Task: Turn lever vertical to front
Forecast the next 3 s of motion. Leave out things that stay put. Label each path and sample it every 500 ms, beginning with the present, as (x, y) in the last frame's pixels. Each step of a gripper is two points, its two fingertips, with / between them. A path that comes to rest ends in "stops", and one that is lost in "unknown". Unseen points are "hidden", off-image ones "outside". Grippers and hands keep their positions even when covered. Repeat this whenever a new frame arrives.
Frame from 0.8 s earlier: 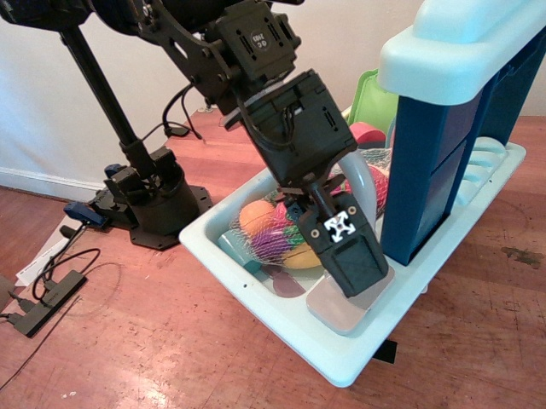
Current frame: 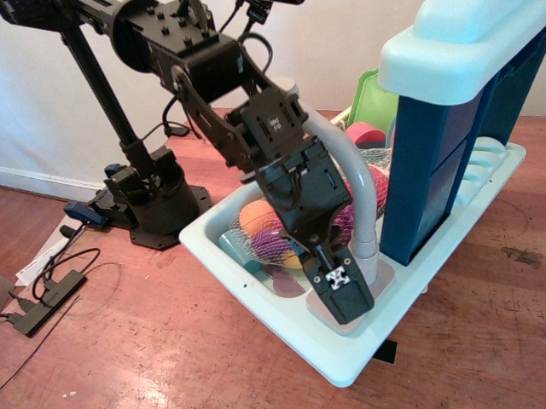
black robot gripper: (358, 315)/(349, 302) (348, 285)/(339, 275) (354, 285)/(343, 275) (334, 279)/(325, 271) (297, 270)/(291, 263) (265, 266)/(261, 259) (233, 258)/(231, 251)

